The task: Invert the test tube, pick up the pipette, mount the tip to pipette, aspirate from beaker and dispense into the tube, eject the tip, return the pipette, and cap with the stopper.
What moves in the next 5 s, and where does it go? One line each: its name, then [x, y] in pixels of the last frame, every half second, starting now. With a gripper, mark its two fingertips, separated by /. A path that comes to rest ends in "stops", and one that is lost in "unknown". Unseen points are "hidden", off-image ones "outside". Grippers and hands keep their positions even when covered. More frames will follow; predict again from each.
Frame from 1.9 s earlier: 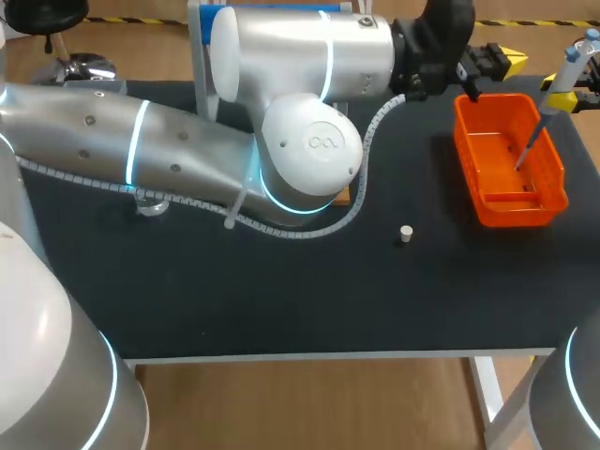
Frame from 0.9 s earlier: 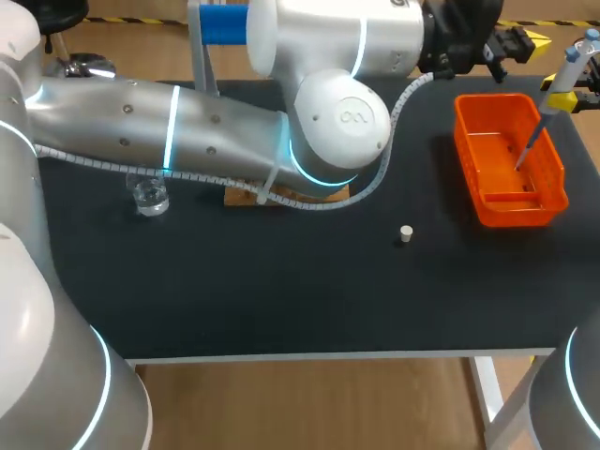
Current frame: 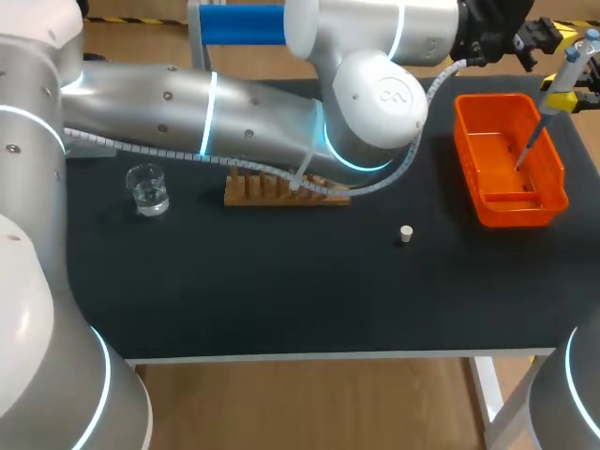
robot's left gripper: [576, 34]/[576, 34] [585, 38]/[585, 38] [584, 43]/[584, 43] [581, 48]/[581, 48] [578, 52]/[578, 52] [578, 55]/[578, 55] [579, 56]/[579, 56] [580, 56]/[580, 56] [574, 74]/[574, 74] [573, 74]/[573, 74] [569, 72]/[569, 72]

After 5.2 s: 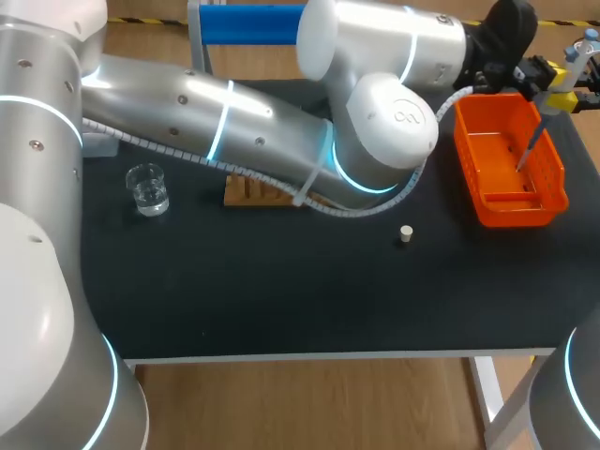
clear pipette tip: [522, 160] [522, 160] [522, 160] [522, 160] [522, 160] [522, 161] [524, 163] [525, 165] [520, 178] [509, 198] [507, 202]
robot's left gripper: [566, 72]/[566, 72] [563, 67]/[563, 67] [566, 56]/[566, 56] [575, 38]/[575, 38] [579, 37]/[579, 37] [580, 40]/[580, 40] [581, 44]/[581, 44] [578, 49]/[578, 49] [575, 55]/[575, 55] [575, 55]/[575, 55] [566, 21]/[577, 34]

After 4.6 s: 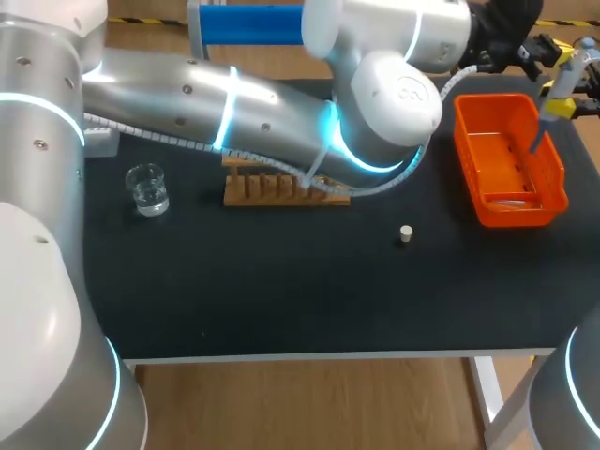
robot's left gripper: [572, 52]/[572, 52] [563, 12]/[577, 31] outside/[560, 31] [500, 17]/[515, 52] [444, 59]/[465, 95] [397, 79]/[416, 116] [355, 92]/[370, 131] [326, 95]/[338, 134] [326, 93]/[337, 131] [321, 94]/[335, 132] [321, 94]/[336, 132]

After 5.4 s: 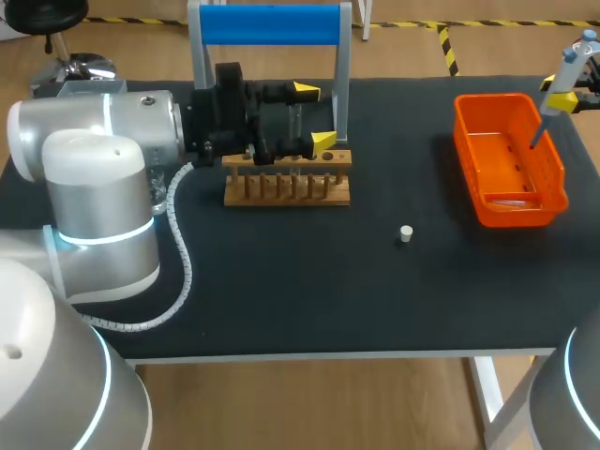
grey and blue pipette: [564, 86] [542, 90] [469, 107] [402, 119] [363, 122] [337, 126] [325, 129] [317, 128] stops
robot's left gripper: [321, 94]/[336, 132] [321, 94]/[335, 132] [321, 94]/[335, 132] [321, 94]/[335, 132] [321, 94]/[335, 132] [321, 94]/[335, 132] [321, 94]/[335, 132] [321, 94]/[335, 132] [324, 102]/[332, 124] [326, 107]/[330, 118] [326, 108]/[330, 118]
robot's right gripper: [544, 98]/[539, 87] [522, 102]/[517, 92] [448, 122]/[443, 111] [379, 132]/[375, 122] [333, 132]/[329, 120] [318, 139]/[315, 128] [305, 143]/[302, 132] [295, 143]/[293, 131] [294, 142]/[292, 130] [294, 150]/[290, 129] [347, 160]/[337, 119]

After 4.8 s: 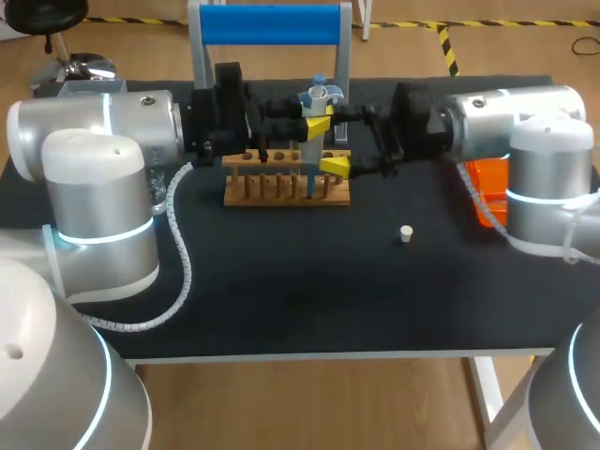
robot's right gripper: [318, 162]/[308, 124] [388, 154]/[382, 114] [433, 153]/[428, 114] [439, 151]/[434, 113] [438, 151]/[433, 113] [430, 134]/[428, 97] [396, 95]/[398, 62] [364, 71]/[371, 41] [345, 65]/[353, 35] [333, 61]/[341, 32] [333, 61]/[341, 32]

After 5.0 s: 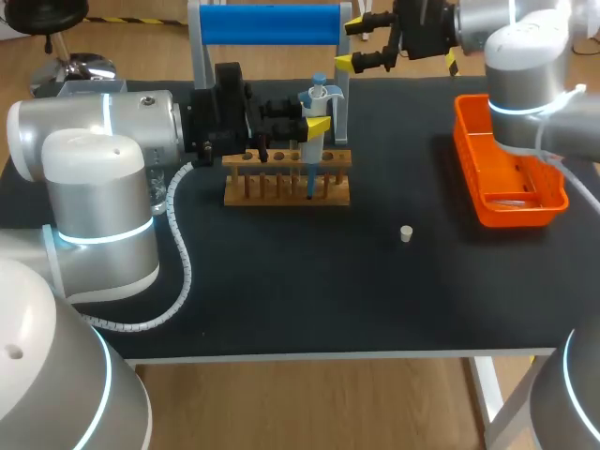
grey and blue pipette: [314, 129] [289, 119] [238, 95] [208, 74] [205, 68] [203, 67] [197, 60] [203, 51] [206, 46] [210, 39] [214, 35]
robot's left gripper: [326, 108]/[330, 118] [299, 96]/[305, 106] [242, 74]/[249, 81] [211, 50]/[219, 56] [211, 44]/[219, 50] [211, 44]/[220, 50] [200, 37]/[210, 41] [204, 27]/[214, 30] [206, 18]/[217, 21] [207, 14]/[219, 16] [210, 14]/[221, 15]

